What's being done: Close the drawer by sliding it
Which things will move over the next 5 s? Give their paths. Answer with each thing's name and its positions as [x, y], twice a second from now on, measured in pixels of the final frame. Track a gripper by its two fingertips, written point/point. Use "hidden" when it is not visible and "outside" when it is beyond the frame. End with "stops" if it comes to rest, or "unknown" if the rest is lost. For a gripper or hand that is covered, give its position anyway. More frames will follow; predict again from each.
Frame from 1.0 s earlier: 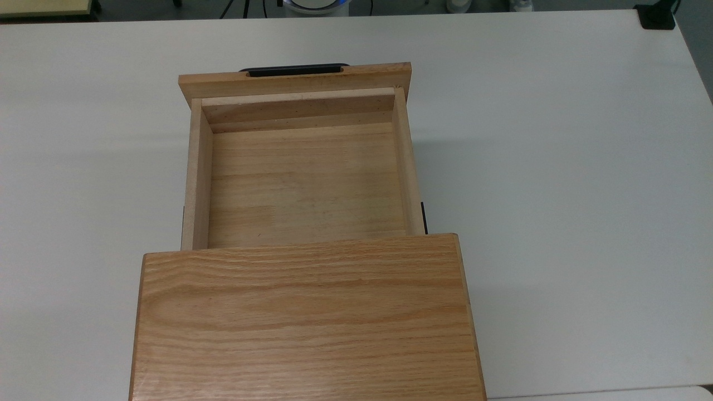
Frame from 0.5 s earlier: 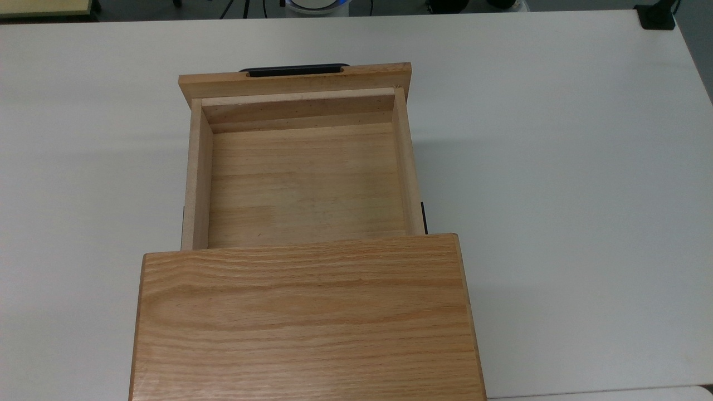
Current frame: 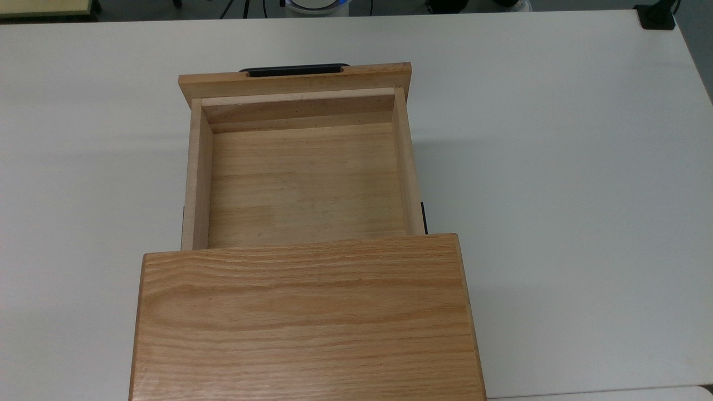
wooden drawer with black handle: [302, 166] [302, 166] [302, 166] [302, 177] [303, 224] [305, 303] [306, 331] [306, 339] stops
gripper: outside/[281, 3] outside [230, 15]/[270, 9] [279, 66]/[281, 65] [290, 128]/[290, 128] [279, 205]/[279, 206] [278, 238]/[278, 238] [278, 243]/[278, 243] [275, 240]/[275, 240] [271, 87]/[296, 99] outside

